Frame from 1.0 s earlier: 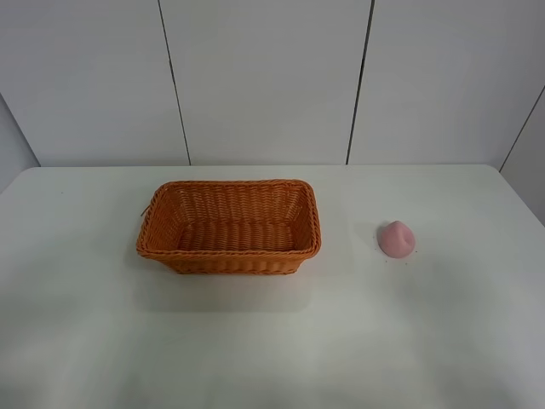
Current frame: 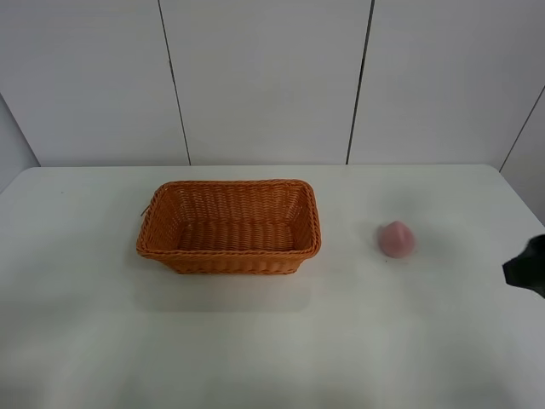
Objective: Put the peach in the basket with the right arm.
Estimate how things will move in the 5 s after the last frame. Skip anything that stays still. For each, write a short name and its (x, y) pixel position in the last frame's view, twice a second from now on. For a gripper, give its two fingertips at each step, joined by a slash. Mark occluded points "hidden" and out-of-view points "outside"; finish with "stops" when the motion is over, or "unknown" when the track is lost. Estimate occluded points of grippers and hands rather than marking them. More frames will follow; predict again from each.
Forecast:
pink peach: (397, 239) (397, 239) (397, 239) (397, 239) (397, 239) (399, 237) (410, 177) (366, 154) (315, 162) (258, 205) (235, 239)
black robot gripper: (508, 282)/(543, 285) (459, 260)/(502, 260) (410, 237)/(459, 236) (380, 233)/(431, 229) (374, 246)/(422, 243) (388, 232)/(397, 241) (398, 173)/(406, 184) (355, 150)/(363, 160) (304, 159)/(313, 168) (245, 202)/(256, 211) (215, 235)/(256, 211)

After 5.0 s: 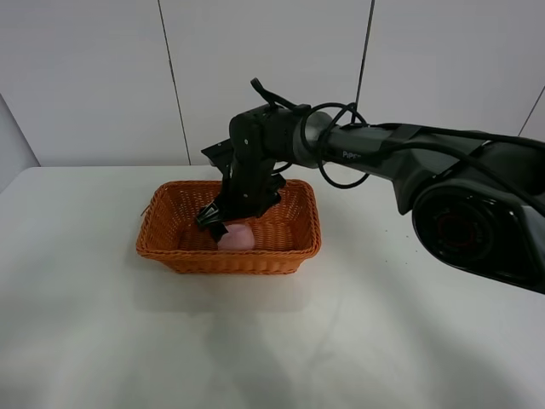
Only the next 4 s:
black robot gripper: (217, 240)/(257, 216) (198, 177)/(249, 155) (243, 152)/(295, 136) (321, 136)/(372, 128) (399, 121)/(450, 119) (447, 158)/(517, 155) (508, 273)/(543, 274) outside outside

